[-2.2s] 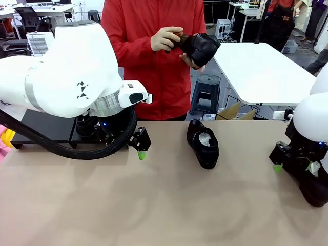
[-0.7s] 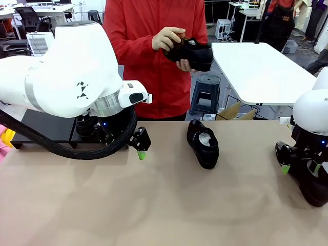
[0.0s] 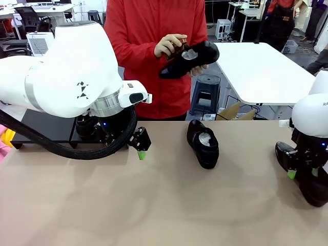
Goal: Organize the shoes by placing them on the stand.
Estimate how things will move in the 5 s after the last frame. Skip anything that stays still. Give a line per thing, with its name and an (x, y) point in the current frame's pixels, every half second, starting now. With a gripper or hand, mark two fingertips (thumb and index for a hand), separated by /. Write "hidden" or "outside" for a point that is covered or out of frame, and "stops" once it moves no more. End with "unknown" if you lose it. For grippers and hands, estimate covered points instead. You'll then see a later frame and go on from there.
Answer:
black leather strap shoe: (303, 174) (303, 174) (304, 170) (299, 167) (287, 174) (264, 182) (234, 189) (207, 194) (197, 194) (186, 193) (184, 193)
dark pointed dress shoe: (190, 60) (198, 63) (193, 64) (199, 64) (203, 61) (204, 58) (204, 53) (204, 50) (201, 57) (198, 63) (196, 67)
brown wooden shoe brush: (176, 48) (176, 61) (182, 52) (179, 58) (177, 58) (178, 55) (182, 50) (181, 47) (164, 53) (147, 59) (146, 65)
hand on the left: (187, 36)/(181, 45) (187, 52)/(182, 60) (194, 42)/(188, 51) (189, 49)/(184, 58) (188, 49)/(183, 58) (188, 47)/(184, 57) (190, 45)/(187, 55) (187, 44)/(186, 54) (168, 48)/(168, 57) (148, 52)/(151, 61) (146, 58)/(150, 67)
hand on the right: (197, 46)/(188, 73) (194, 49)/(198, 75) (193, 49)/(194, 76) (192, 51)/(200, 75) (195, 52)/(202, 73) (197, 50)/(200, 69) (197, 45)/(194, 63) (197, 43)/(189, 59) (198, 47)/(189, 64) (199, 51)/(188, 69) (198, 51)/(186, 73)
robot's left gripper: (143, 157)/(117, 151) (143, 157)/(117, 151) (143, 157)/(117, 151) (143, 157)/(117, 151) (143, 157)/(118, 151) (142, 156)/(116, 149) (130, 150)/(104, 145) stops
robot's right gripper: (309, 175)/(289, 176) (303, 177)/(298, 177) (301, 177)/(300, 177) (301, 166)/(299, 166) (271, 180)/(269, 180) (271, 182)/(269, 182) (230, 195)/(228, 195) (196, 201)/(194, 201) (180, 198)/(179, 198) (180, 194)/(175, 193) (184, 190)/(165, 187)

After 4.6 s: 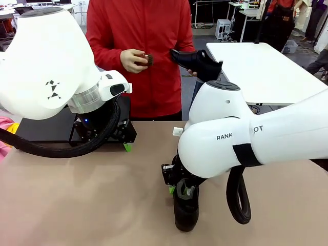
dark pointed dress shoe: (197, 65) (196, 68) (213, 93) (220, 112) (226, 131) (231, 142) stops
brown wooden shoe brush: (144, 60) (147, 67) (152, 68) (155, 70) (158, 73) (159, 74) (156, 73) (149, 73) (147, 74) (147, 75) (153, 76)
hand on the left: (145, 52)/(148, 61) (147, 59)/(151, 69) (153, 61)/(156, 71) (156, 63)/(158, 73) (159, 65)/(161, 76) (161, 66)/(162, 77) (157, 66)/(160, 77) (150, 66)/(154, 77) (147, 68)/(151, 79) (147, 68)/(150, 79) (153, 69)/(155, 81)
hand on the right: (199, 52)/(188, 70) (198, 51)/(186, 73) (211, 76)/(208, 90) (218, 93)/(220, 105) (224, 109)/(232, 120) (229, 120)/(241, 129) (221, 118)/(231, 126) (184, 112)/(186, 114) (183, 114)/(185, 117) (188, 117)/(191, 120) (191, 116)/(194, 119)
robot's left gripper: (129, 149)/(102, 145) (129, 149)/(102, 145) (129, 149)/(102, 145) (129, 149)/(102, 145) (129, 149)/(102, 145) (129, 149)/(102, 145) (131, 150)/(103, 146) (169, 173)/(140, 173) (172, 181)/(145, 179) (180, 187)/(152, 185) (180, 193)/(153, 191)
robot's right gripper: (181, 193)/(173, 192) (184, 192)/(162, 188) (189, 193)/(160, 187) (189, 193)/(160, 188) (191, 189)/(162, 184) (230, 175)/(201, 168) (270, 173)/(242, 166) (288, 175)/(258, 165) stops

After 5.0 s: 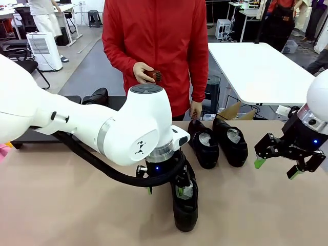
black leather strap shoe: (184, 193) (183, 194) (181, 195) (179, 192) (167, 167) (133, 120) (124, 112) (115, 104) (117, 104) (118, 104) (119, 105)
robot's left gripper: (180, 193)/(153, 191) (180, 200)/(156, 197) (176, 199)/(166, 198) (169, 199)/(168, 199) (163, 176)/(162, 176) (121, 126)/(120, 126) (104, 113)/(103, 113) (106, 112)/(105, 112) (107, 116)/(106, 116) (109, 112)/(108, 112) (111, 112)/(110, 112)

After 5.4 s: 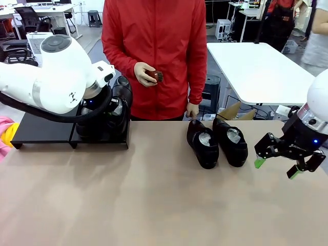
black leather strap shoe: (119, 106) (118, 109) (118, 114) stops
robot's left gripper: (111, 114)/(110, 114) (111, 116)/(109, 116) (117, 113)/(106, 113) (120, 110)/(102, 111) (121, 111)/(102, 111) (121, 109)/(102, 110) (126, 92)/(105, 90) (151, 129)/(130, 125) (140, 150)/(118, 146) (141, 143)/(119, 141) (142, 147)/(120, 144)
robot's right gripper: (288, 177)/(257, 165) (288, 177)/(257, 165) (288, 177)/(257, 165) (288, 177)/(257, 165) (288, 177)/(257, 165) (288, 177)/(257, 165) (288, 177)/(257, 165) (288, 177)/(257, 165) (284, 161)/(254, 153) (253, 140)/(227, 138) (238, 136)/(214, 135)

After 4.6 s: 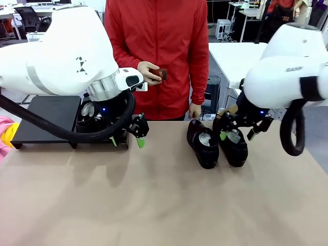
dark pointed dress shoe: (203, 144) (203, 144) (203, 144) (203, 144) (203, 144) (203, 144) (203, 144) (203, 144) (203, 142) (200, 144) (186, 177)
robot's right gripper: (249, 139)/(223, 137) (236, 135)/(212, 135) (229, 134)/(211, 134) (225, 135)/(211, 134) (223, 139)/(209, 138) (220, 143)/(206, 143) (220, 144)/(206, 143) (216, 145)/(209, 145) (214, 145)/(213, 145) (214, 137)/(213, 137) (199, 179)/(198, 178)

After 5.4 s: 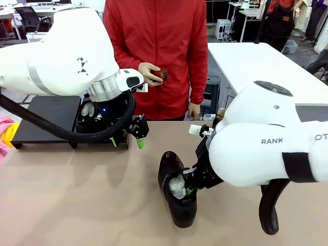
robot's left gripper: (142, 146)/(120, 144) (142, 146)/(120, 144) (142, 146)/(120, 144) (142, 146)/(120, 144) (142, 146)/(120, 144) (142, 146)/(120, 144) (176, 159)/(152, 154) (201, 169)/(174, 166) (212, 174)/(186, 176) (210, 181)/(185, 184) (208, 188)/(182, 190)
robot's right gripper: (191, 193)/(190, 193) (183, 190)/(182, 190) (188, 192)/(176, 189) (204, 184)/(180, 178) (200, 188)/(174, 182) (201, 186)/(175, 180) (232, 153)/(207, 141) (265, 143)/(240, 127) (258, 145)/(232, 129) stops

